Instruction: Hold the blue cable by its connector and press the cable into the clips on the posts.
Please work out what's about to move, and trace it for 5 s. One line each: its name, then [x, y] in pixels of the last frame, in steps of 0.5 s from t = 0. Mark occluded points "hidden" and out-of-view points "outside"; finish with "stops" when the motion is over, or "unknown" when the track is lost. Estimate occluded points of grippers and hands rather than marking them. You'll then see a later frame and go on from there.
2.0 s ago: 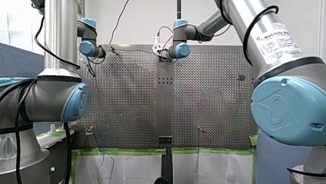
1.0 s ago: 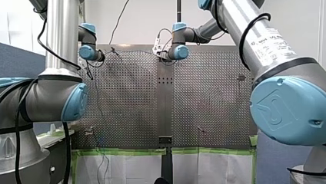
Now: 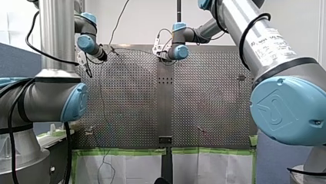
blue cable: [106, 113] [108, 112] [111, 112] [112, 112] [114, 112] stops
robot's left gripper: [104, 56] [107, 58] [108, 46] [108, 50] [110, 47] [110, 47] [111, 48] [115, 44] [120, 47] stops

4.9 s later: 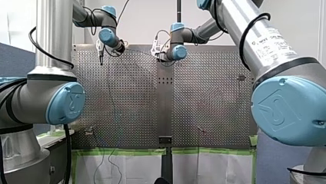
blue cable: [115, 112] [114, 112] [114, 112] [114, 112] [114, 113] [117, 113] [120, 114] [124, 114] [126, 113] stops
robot's left gripper: [122, 48] [123, 48] [124, 48] [126, 56] [134, 71] [135, 79] [138, 90] [139, 103] [141, 106] [143, 116] [145, 122]
robot's right gripper: [158, 57] [158, 57] [158, 58] [158, 67] [159, 75] [166, 82] [167, 90] [172, 109] [178, 127] [183, 133] [187, 135]

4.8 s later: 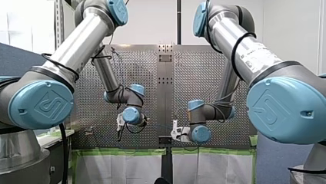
blue cable: [128, 112] [129, 111] [129, 110] [131, 109] [133, 109] [134, 108] [135, 108] [136, 109] [136, 110] stops
robot's left gripper: [144, 121] [150, 125] [159, 130] [166, 134] [175, 136] [181, 137] [182, 134] [186, 139] [188, 139] [190, 141] [195, 131]
robot's right gripper: [186, 135] [189, 135] [194, 136] [203, 139] [207, 134] [214, 132] [221, 133] [220, 134] [219, 137] [226, 136] [228, 135]

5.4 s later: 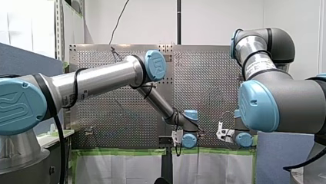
robot's left gripper: [194, 131] [193, 131] [193, 128] [192, 130] [191, 136] [190, 138] [189, 131] [187, 131] [185, 129] [187, 129] [190, 128]

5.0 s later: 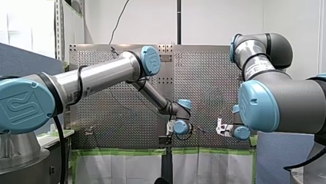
robot's left gripper: [190, 128] [193, 138] [204, 132] [203, 134] [204, 135] [204, 136] [203, 137] [202, 137] [199, 125] [192, 121] [184, 119]

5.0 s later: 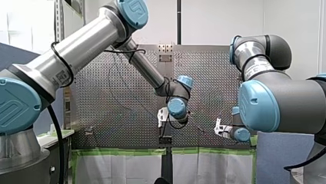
robot's left gripper: [184, 119] [174, 114] [173, 108] [170, 100] [161, 95] [158, 93] [154, 92] [149, 88] [149, 81] stops
robot's right gripper: [224, 131] [223, 131] [221, 127] [222, 119] [220, 108] [219, 97] [220, 88] [220, 80] [221, 84] stops

